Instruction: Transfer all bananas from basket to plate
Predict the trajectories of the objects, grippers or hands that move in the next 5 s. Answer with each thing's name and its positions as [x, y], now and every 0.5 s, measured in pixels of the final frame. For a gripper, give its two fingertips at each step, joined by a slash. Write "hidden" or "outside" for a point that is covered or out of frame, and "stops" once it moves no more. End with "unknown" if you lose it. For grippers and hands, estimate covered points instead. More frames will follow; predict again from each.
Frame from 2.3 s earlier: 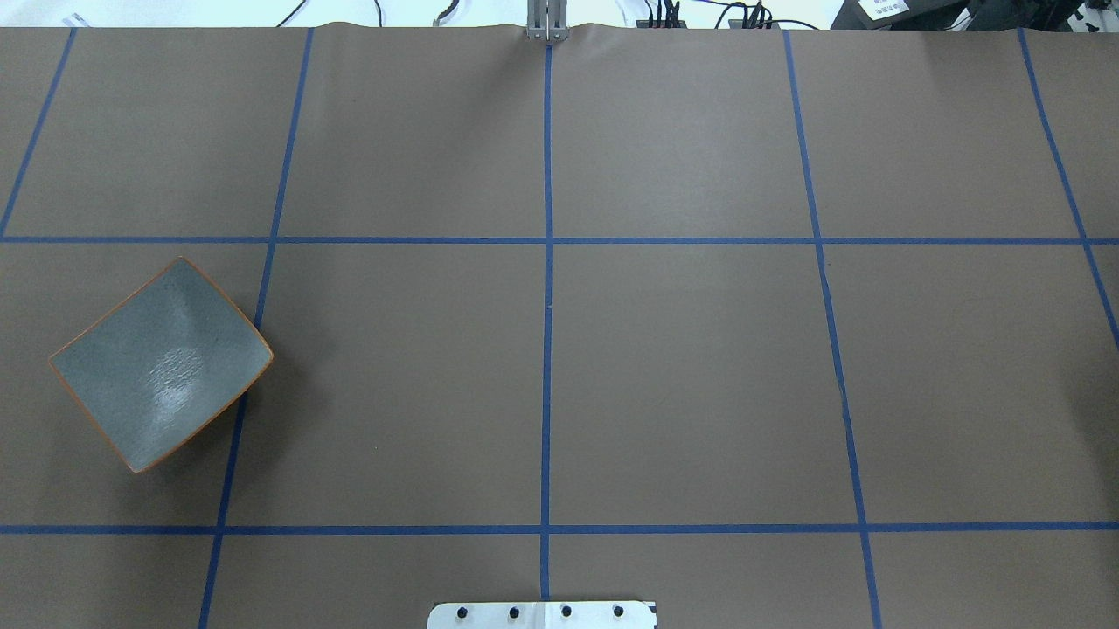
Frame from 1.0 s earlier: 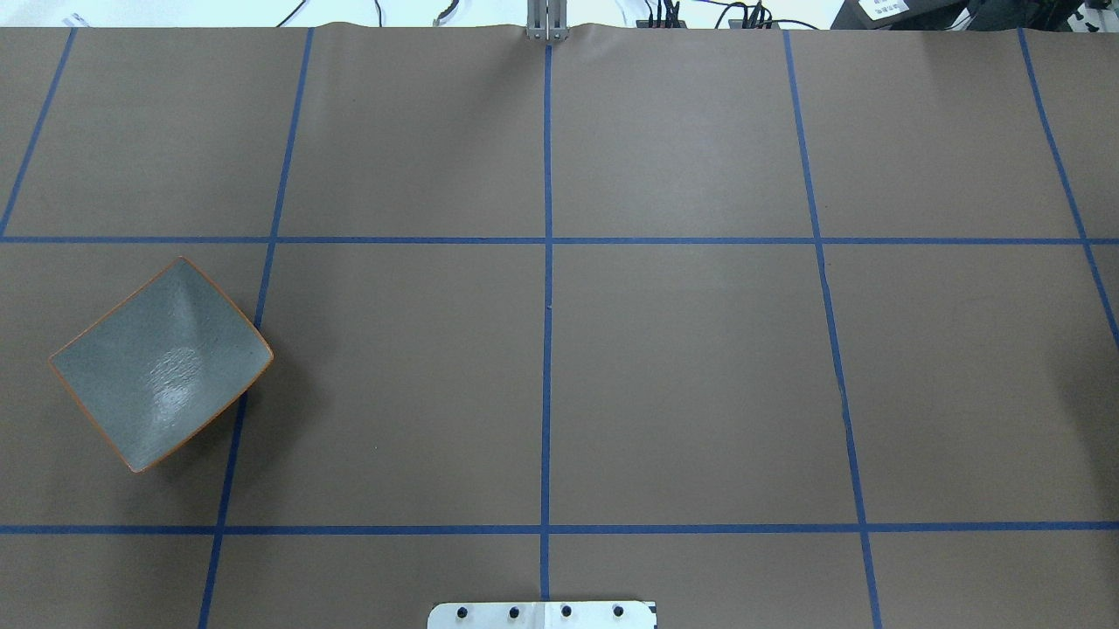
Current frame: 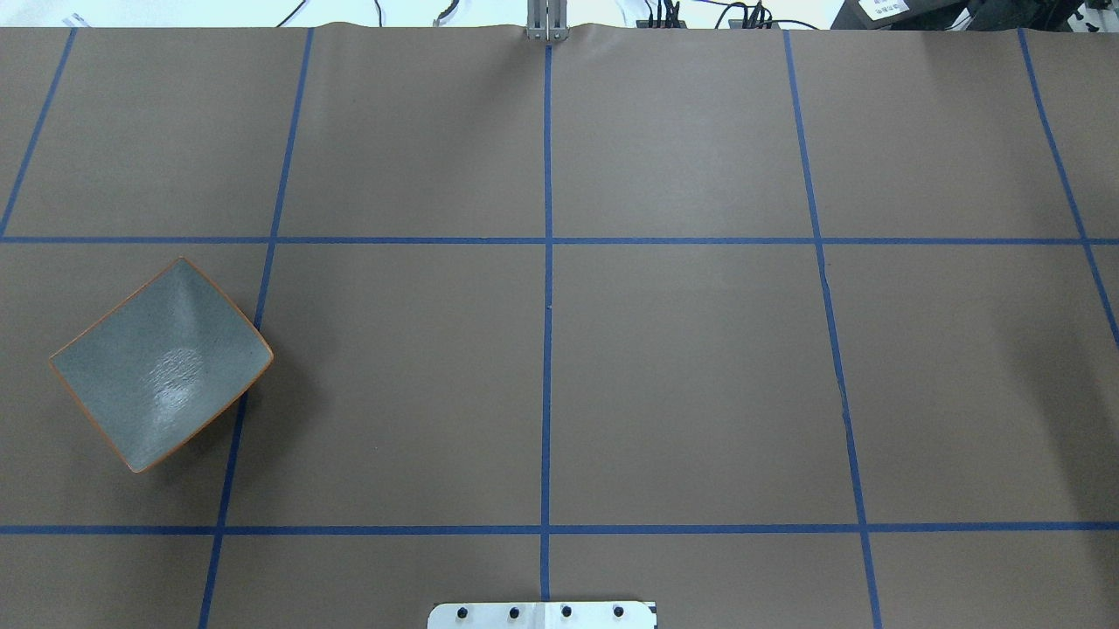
yellow banana with dark tip: hidden [1108, 169] [903, 148] [738, 169] [647, 198] [612, 216] [592, 225] [586, 228] [576, 236] [564, 245] [514, 272]
robot's left gripper: outside outside [50, 126]/[109, 101] [212, 104]/[271, 71] [351, 132]/[408, 95] [484, 179]/[531, 120] [543, 214]/[585, 147] [569, 226]/[605, 159] [585, 218]/[606, 180] [576, 220]/[591, 193] [476, 266]/[492, 245]
robot's right gripper: outside outside [898, 200]/[922, 203] [721, 221]/[746, 225] [635, 252]/[661, 257] [599, 274]/[626, 280] [578, 279]/[604, 286] [571, 279]/[597, 286] [573, 281]/[599, 287] [584, 281]/[639, 293] [684, 254]/[738, 271]

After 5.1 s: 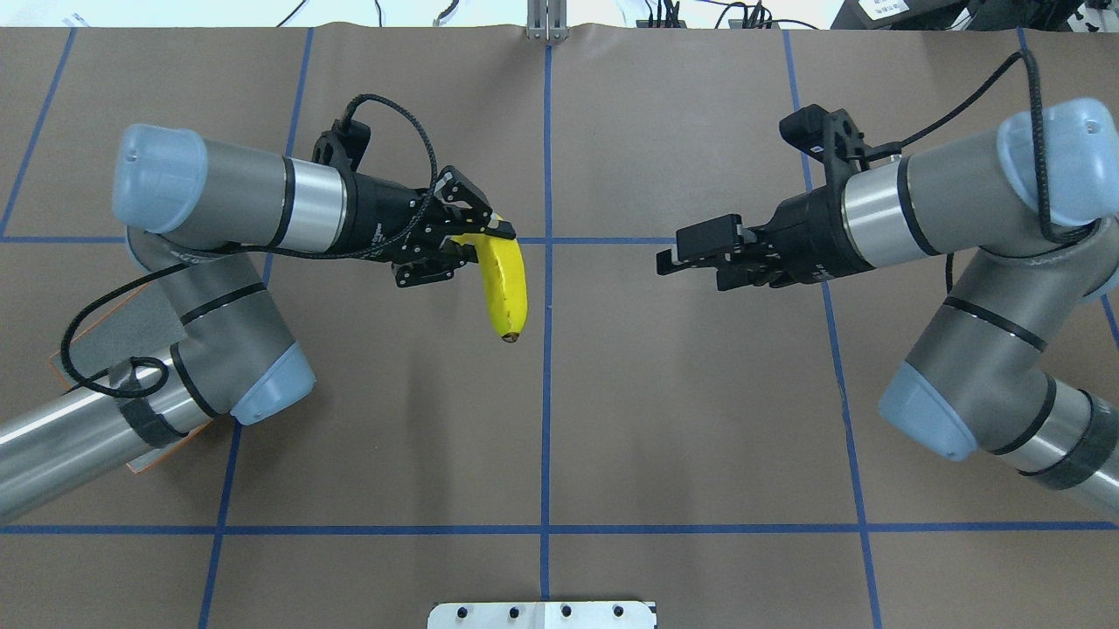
yellow banana with dark tip: [500, 280] [347, 361] [266, 378] [218, 390] [170, 402] [139, 400] [137, 391] [145, 381] [179, 356] [170, 356] [170, 356]
robot's left gripper: [454, 277]/[471, 258] [346, 332]/[371, 319] [255, 347]/[285, 339] [176, 365]/[208, 362] [155, 374]/[188, 371] [136, 369]/[168, 367] [132, 369]/[165, 366] [139, 358]/[170, 357] [119, 341]/[196, 338] [140, 307]/[224, 303] [157, 300]/[240, 295]
robot's right gripper: [702, 244]/[755, 263] [740, 222]/[793, 244] [747, 220]/[799, 241] [751, 222]/[803, 243] [755, 218]/[807, 240] [757, 218]/[809, 240] [758, 217]/[810, 240] [760, 214]/[813, 237] [774, 217]/[826, 239] [866, 212]/[920, 235] [1041, 250]/[1107, 261]

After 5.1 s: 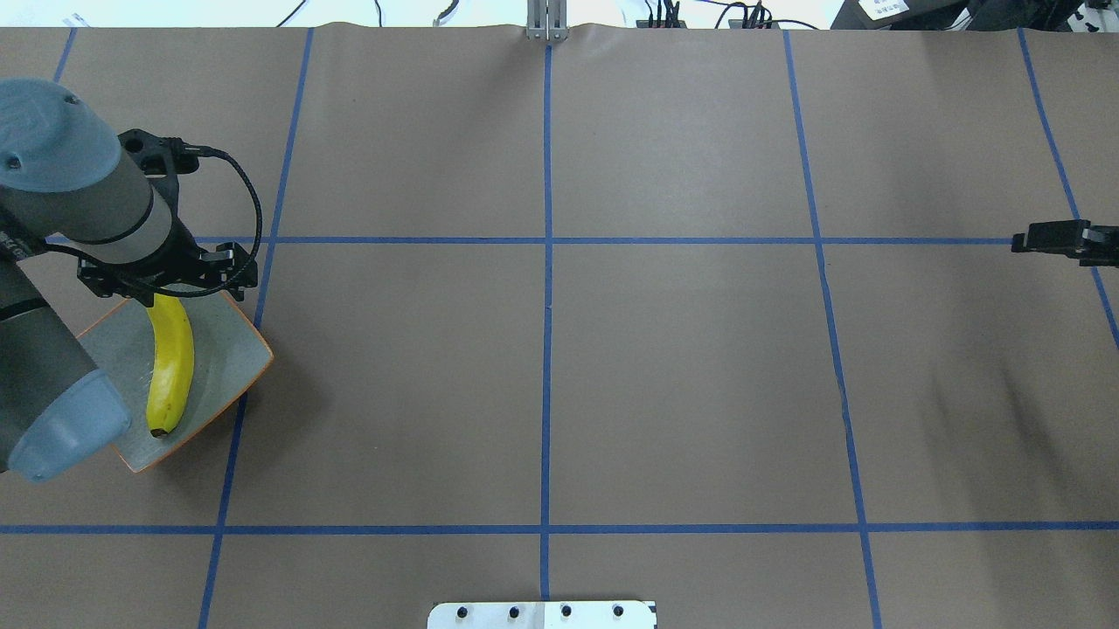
bright yellow banana: hidden hidden hidden hidden hidden hidden hidden hidden hidden [1089, 147] [932, 147]
robot's left gripper: [158, 299]/[241, 295] [162, 298]/[244, 294] [164, 299]/[246, 292] [166, 298]/[247, 291] [165, 298]/[247, 292] [164, 298]/[246, 292] [165, 299]/[246, 292] [165, 299]/[247, 292] [194, 284]/[274, 276] [298, 248]/[366, 227] [421, 251]/[483, 217]
robot's right gripper: [1075, 258]/outside outside outside outside outside outside outside outside outside outside [907, 181]/[929, 182]

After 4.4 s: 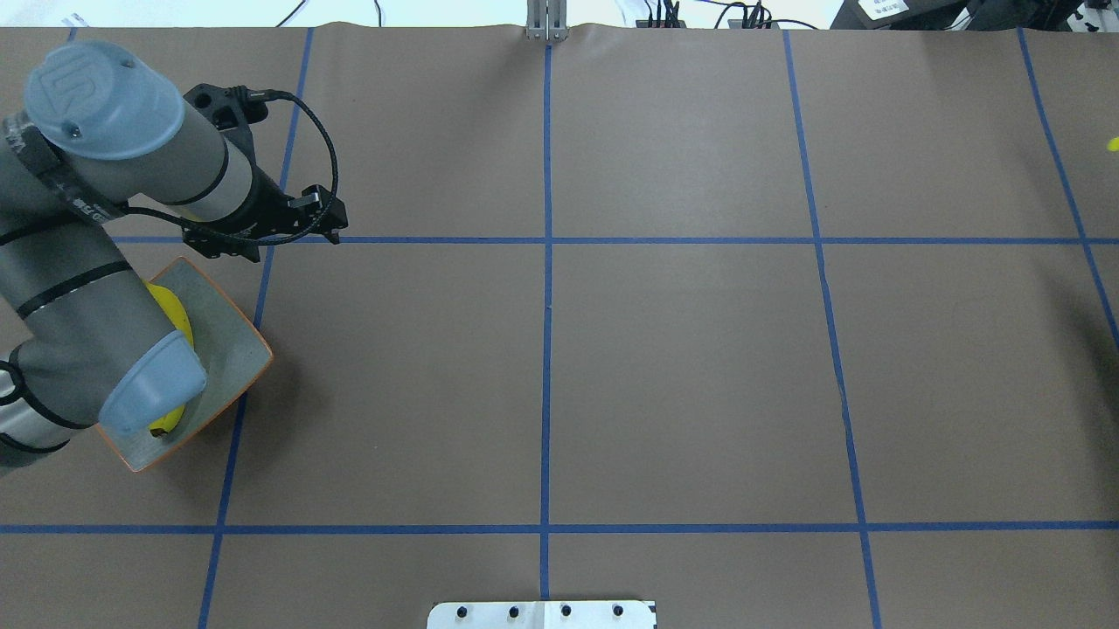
bright yellow banana: [1117, 147] [960, 147] [802, 152] [618, 230] [600, 244] [591, 254] [582, 267] [581, 273] [522, 290] [452, 309] [334, 337]
robot's left gripper: [276, 252]/[347, 234] [400, 249]/[462, 217] [487, 260]/[550, 221] [544, 254]/[608, 209] [546, 253]/[609, 206] [542, 243]/[603, 197] [542, 243]/[598, 200] [560, 234]/[588, 213] [558, 235]/[584, 216] [485, 262]/[510, 245] [332, 292]/[362, 284]
robot's right gripper: outside [955, 176]/[978, 178] [723, 213]/[746, 217] [605, 267]/[630, 271] [592, 279]/[619, 283] [579, 294]/[607, 298] [572, 308]/[601, 310] [569, 311]/[598, 313] [563, 304]/[616, 309] [615, 275]/[681, 284] [670, 255]/[733, 267]

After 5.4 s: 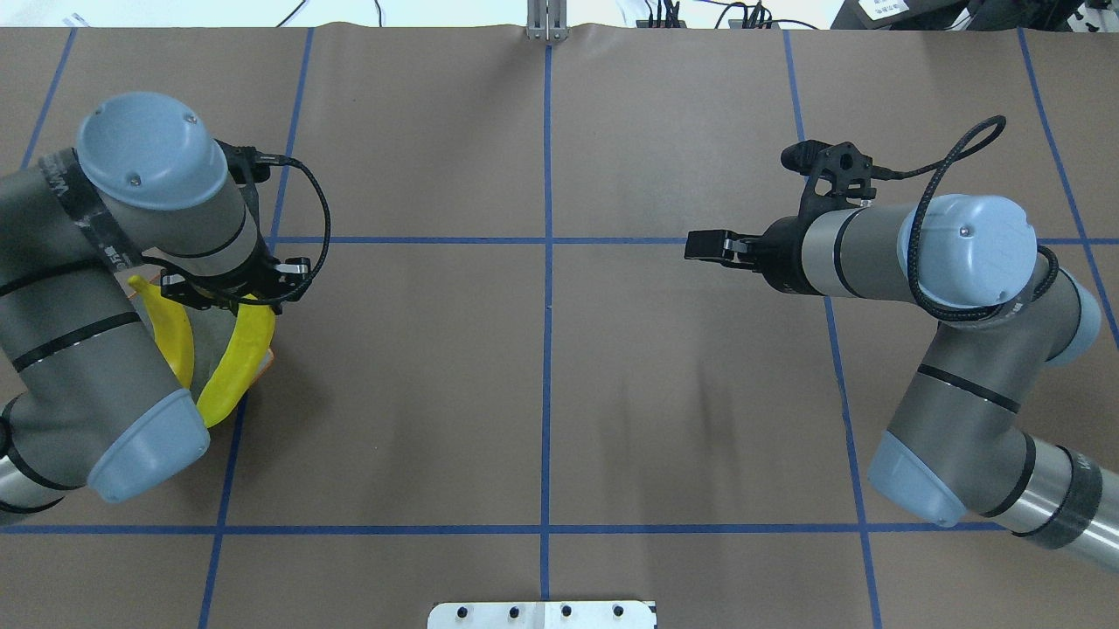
bright yellow banana: [241, 353] [194, 359] [191, 356] [194, 351] stops
robot's left gripper: [243, 311]/[277, 308] [186, 331]/[220, 330] [182, 327]/[215, 326] [165, 325]/[232, 323] [165, 307]/[246, 304] [162, 280]/[246, 275] [178, 265]/[263, 259] [204, 266]/[287, 260] [219, 262]/[301, 255] [220, 262]/[301, 256] [232, 267]/[311, 261]
robot's right gripper: [691, 251]/[753, 263] [700, 252]/[761, 265] [700, 253]/[762, 265] [701, 250]/[763, 263] [705, 243]/[767, 256] [721, 230]/[783, 244] [779, 191]/[841, 207] [904, 165]/[970, 175] [1109, 202]/outside outside outside

